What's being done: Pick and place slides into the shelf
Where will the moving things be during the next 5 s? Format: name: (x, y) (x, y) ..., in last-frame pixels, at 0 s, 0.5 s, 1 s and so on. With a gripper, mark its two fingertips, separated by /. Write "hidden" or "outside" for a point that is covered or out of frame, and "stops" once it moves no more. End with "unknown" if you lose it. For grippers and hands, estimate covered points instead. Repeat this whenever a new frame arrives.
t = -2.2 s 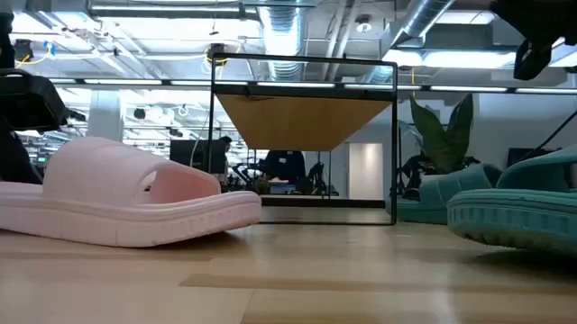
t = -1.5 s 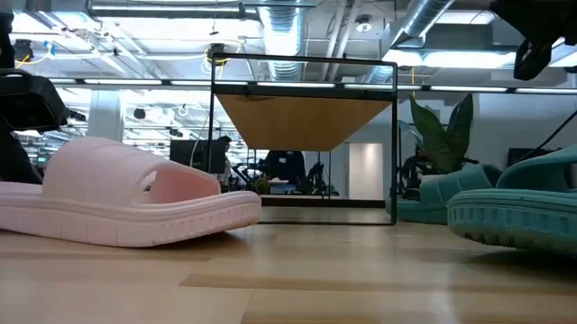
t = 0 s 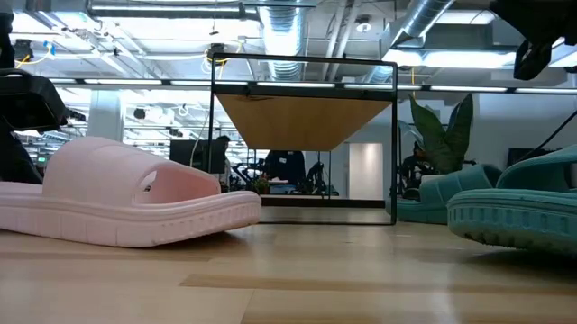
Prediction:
robot's right gripper: outside/(491, 6) outside/(491, 6) outside/(491, 6) (493, 1)/(490, 7) outside/(480, 0) outside outside outside outside (493, 18)/(497, 17) outside

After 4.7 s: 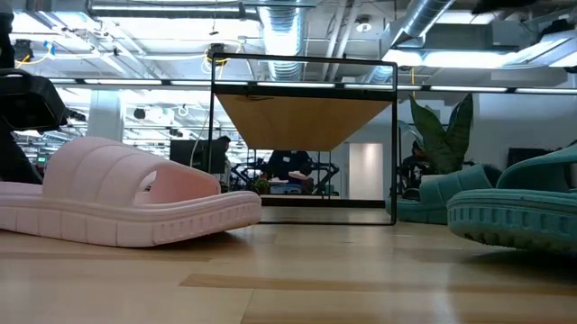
robot's right gripper: (471, 11)/(474, 11) (501, 2)/(501, 2) (556, 14)/(554, 17) (563, 19)/(560, 21) (538, 61)/(538, 62) (509, 75)/(509, 77) (504, 127)/(504, 132) (522, 152)/(524, 159) (523, 161)/(526, 170) (514, 184)/(520, 188) (496, 190)/(502, 192)

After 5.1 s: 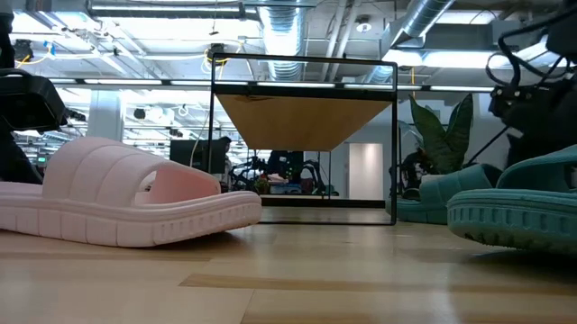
green slide sandal: (476, 197) (476, 197) (475, 198) (475, 196) (489, 170) (494, 124) (495, 74) (484, 20) (470, 12) (416, 18) (362, 23)
robot's right gripper: (496, 195)/(503, 196) (484, 202)/(490, 203) (479, 201)/(480, 201) (488, 202)/(488, 202) (497, 168)/(497, 168) (499, 122)/(499, 122) (484, 75)/(484, 75) (446, 25)/(446, 25) (428, 8)/(428, 8) (381, 13)/(381, 13) (337, 32)/(337, 32)

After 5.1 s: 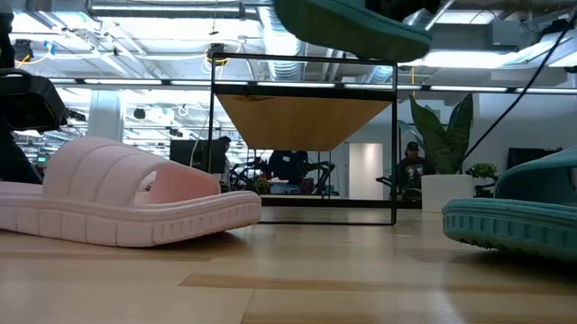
green slide sandal: (352, 24) (324, 43) (307, 57) (298, 64) (302, 76) (298, 83) (297, 91) stops
robot's right gripper: (331, 33)/(331, 33) (305, 50)/(305, 50) (289, 77)/(289, 77) (286, 73)/(286, 73) (291, 89)/(291, 89) (286, 98)/(286, 98) (285, 108)/(285, 108) (286, 108)/(286, 111) (287, 109)/(288, 112) (288, 108)/(288, 113) (290, 106)/(291, 116)

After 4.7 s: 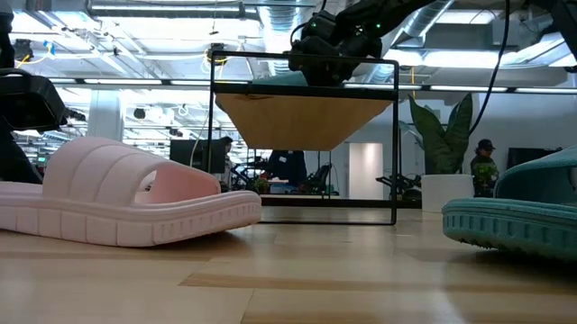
robot's right gripper: (288, 108)/(289, 115) (292, 99)/(292, 109) (304, 109)/(304, 116) (321, 91)/(320, 98) outside/(352, 7) outside outside/(417, 14) (450, 8)/(443, 27) outside outside outside/(571, 31)

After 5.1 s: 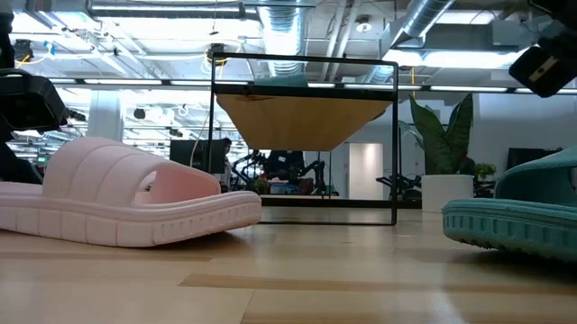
robot's right gripper: outside/(570, 35) outside outside outside/(562, 48) outside/(575, 56) outside outside outside outside outside outside

